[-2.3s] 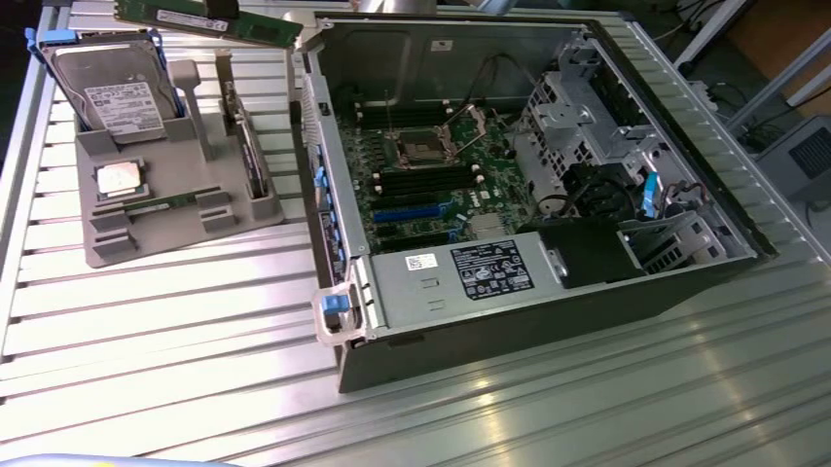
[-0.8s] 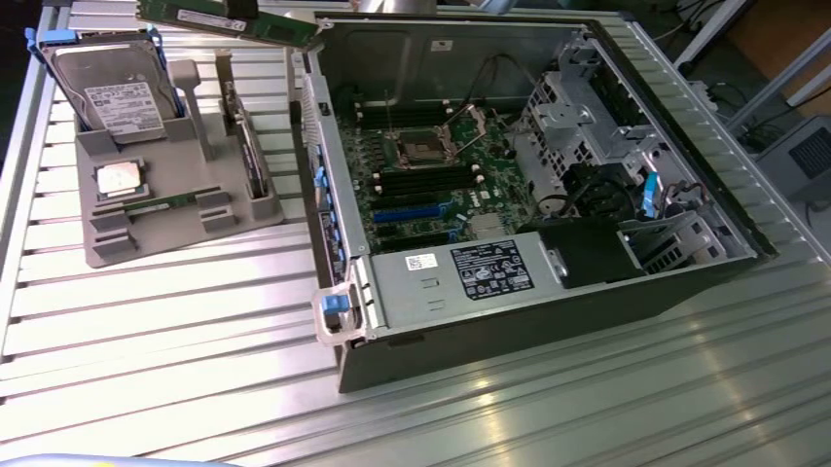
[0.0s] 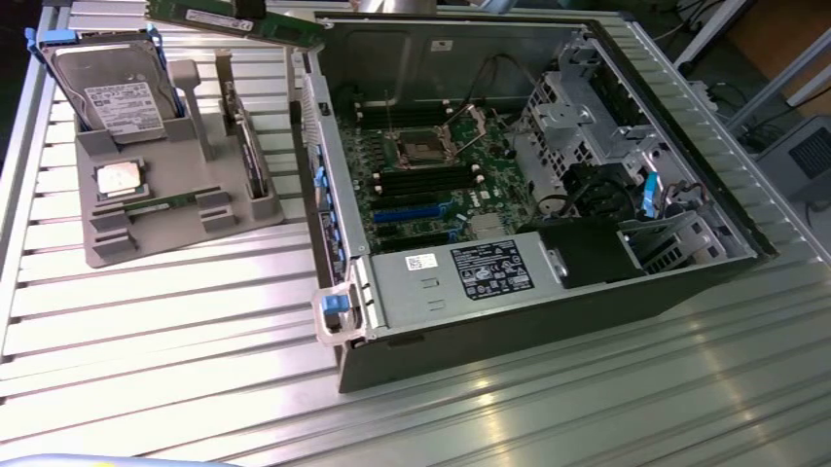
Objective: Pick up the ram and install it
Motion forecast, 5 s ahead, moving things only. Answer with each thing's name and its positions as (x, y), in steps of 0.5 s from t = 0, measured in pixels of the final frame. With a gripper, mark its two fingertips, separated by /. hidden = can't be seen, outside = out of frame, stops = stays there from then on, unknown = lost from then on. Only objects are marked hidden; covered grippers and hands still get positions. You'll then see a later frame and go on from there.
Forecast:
green RAM stick: (236, 21) (240, 21) (244, 21) (247, 21) (250, 21) (255, 21) (260, 21) (266, 21) (271, 22) (277, 22) (279, 22)
gripper: (246, 7)/(246, 9) (250, 7)/(250, 9) (252, 7)/(253, 9) (257, 7)/(257, 9) (260, 7)/(260, 9) (267, 7)/(267, 9) (272, 7)/(273, 9) (277, 7)/(277, 9) (283, 7)/(283, 9) (288, 7)/(289, 9) (291, 7)/(291, 9)

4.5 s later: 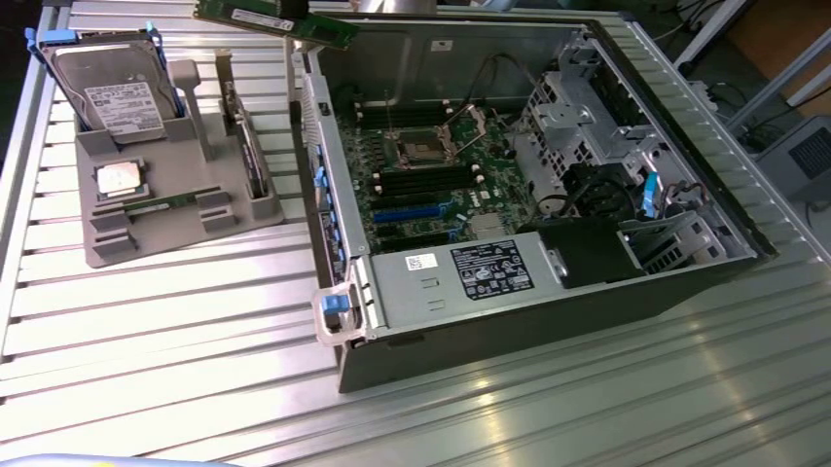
green RAM stick: (277, 22) (279, 22) (283, 22) (287, 22) (294, 24) (301, 26) (309, 28) (323, 33) (344, 36) (369, 39) (401, 47)
gripper: (288, 7)/(289, 9) (291, 7)/(291, 9) (294, 7)/(294, 9) (297, 7)/(297, 9) (305, 8)/(305, 9) (312, 8)/(312, 10) (324, 21)/(324, 23) (337, 23)/(338, 25) (349, 24)/(350, 26) (381, 31)/(382, 33) (422, 40)/(422, 42)

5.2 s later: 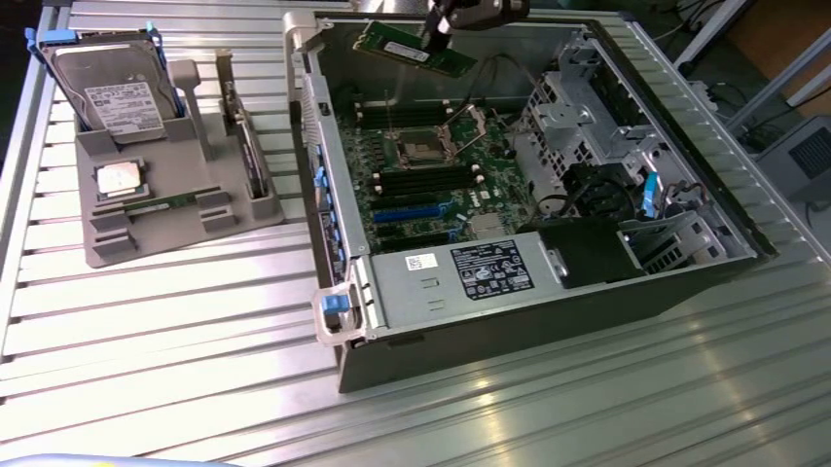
green RAM stick: (414, 51) (452, 56) (483, 60) (512, 62) (511, 65) (511, 67) (511, 70) (510, 72) (506, 78) (501, 84) (499, 91)
gripper: (430, 42)/(431, 43) (463, 47)/(464, 48) (502, 52)/(502, 53) (528, 53)/(528, 54) (530, 53)/(531, 54) (530, 53)/(531, 54) (526, 56)/(527, 57) (522, 59)/(523, 61) (523, 69)/(524, 70) (514, 76)/(515, 77) (510, 83)/(511, 84)

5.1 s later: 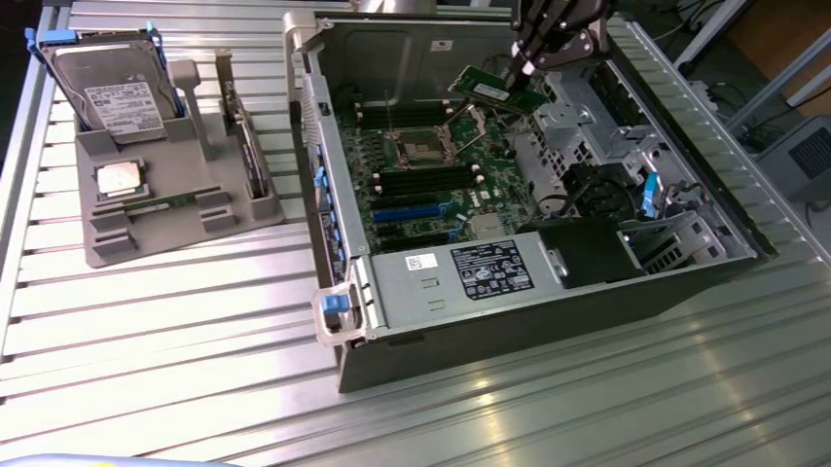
green RAM stick: (500, 92) (510, 95) (524, 96) (541, 96) (545, 97) (548, 98) (551, 98) (548, 99) (541, 100) (531, 106) (524, 111)
gripper: (510, 83)/(511, 84) (521, 84)/(522, 86) (537, 85)/(537, 87) (553, 84)/(554, 85) (571, 82)/(571, 83) (573, 82)/(574, 83) (563, 85)/(564, 86) (553, 84)/(554, 86) (547, 88)/(548, 89) (537, 95)/(538, 96) (529, 100)/(530, 101)

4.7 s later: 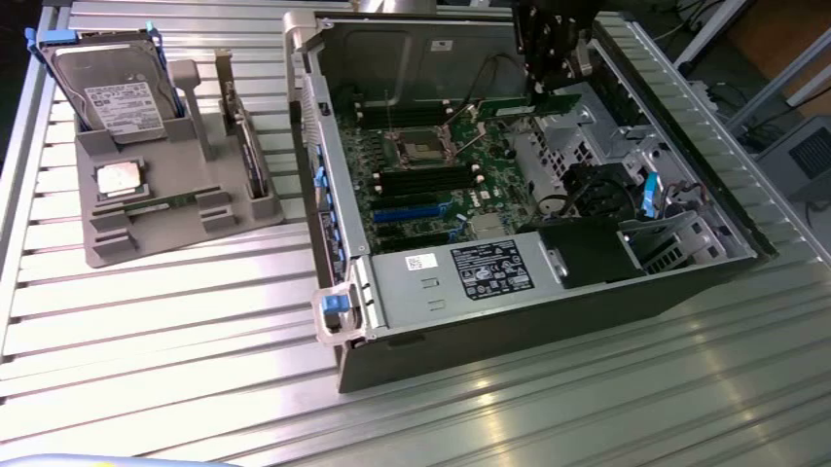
green RAM stick: (527, 109) (522, 112) (508, 116) (494, 120) (479, 125) (465, 130) (453, 136) (440, 141) (438, 144) stops
gripper: (532, 98)/(533, 99) (528, 101)/(528, 102) (510, 108)/(511, 109) (500, 111)/(500, 112) (482, 117)/(483, 118) (467, 123)/(468, 124) (457, 128)/(457, 129) (445, 135)/(446, 136) (442, 137)/(442, 138) (446, 142)/(447, 143) (446, 143)/(447, 144)

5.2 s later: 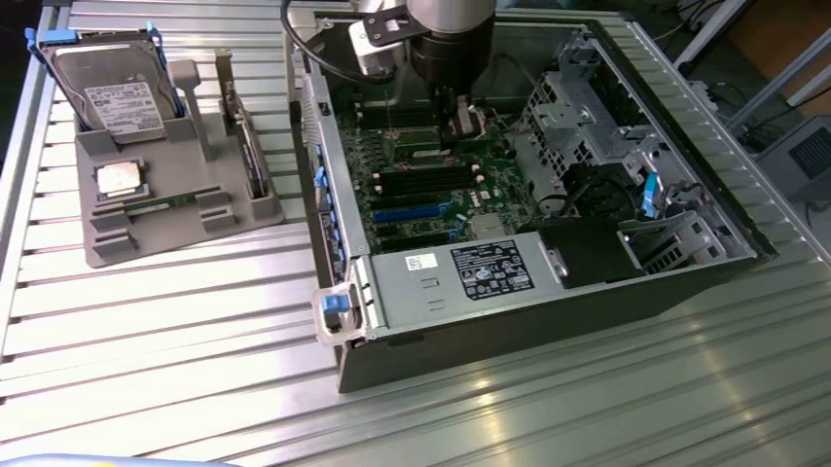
green RAM stick: (440, 150) (435, 157) (432, 162) (430, 167) (428, 171) (427, 173) stops
gripper: (446, 145)/(446, 146) (443, 152)/(443, 153) (440, 157)/(440, 158) (438, 160)/(439, 161) (436, 166)/(437, 167) (436, 168)/(436, 169) stops

